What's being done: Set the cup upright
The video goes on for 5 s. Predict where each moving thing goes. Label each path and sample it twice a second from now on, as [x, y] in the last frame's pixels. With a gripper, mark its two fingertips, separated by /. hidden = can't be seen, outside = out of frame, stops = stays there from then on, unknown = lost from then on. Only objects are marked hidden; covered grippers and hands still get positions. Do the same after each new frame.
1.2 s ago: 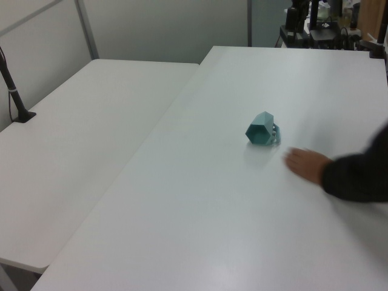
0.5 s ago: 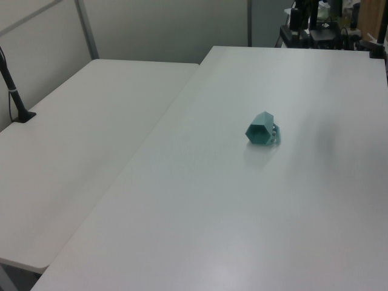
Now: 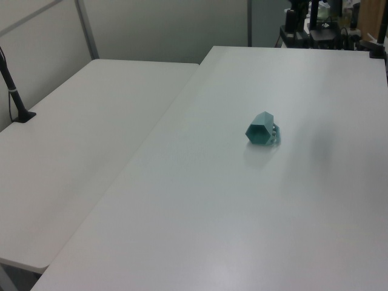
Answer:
teal hexagonal cup: [262, 129] [262, 129] [262, 129] [262, 129] [262, 129] [262, 129] [262, 129] [262, 128] [262, 113] [264, 97] [268, 97]
gripper: [299, 32]/[290, 43] [275, 56]/[265, 76] [259, 79]/[250, 106] [256, 102]/[252, 131] [259, 112]/[256, 140] [261, 110]/[258, 137] [263, 114]/[261, 130] [262, 117]/[262, 121] [263, 100]/[262, 101] [268, 88]/[267, 89] [273, 86]/[273, 86]

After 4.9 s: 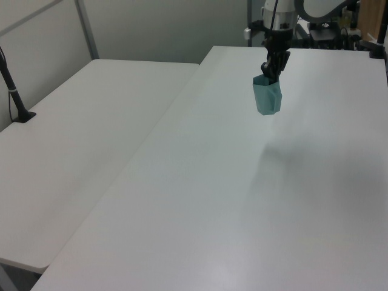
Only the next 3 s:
teal hexagonal cup: [267, 95] [272, 112] [276, 120] stops
gripper: [273, 85]/[273, 86] [281, 107]/[280, 108] [283, 112]/[282, 112] [285, 113]/[280, 116] [288, 92]/[273, 100] [288, 37]/[275, 43] [300, 26]/[295, 35]

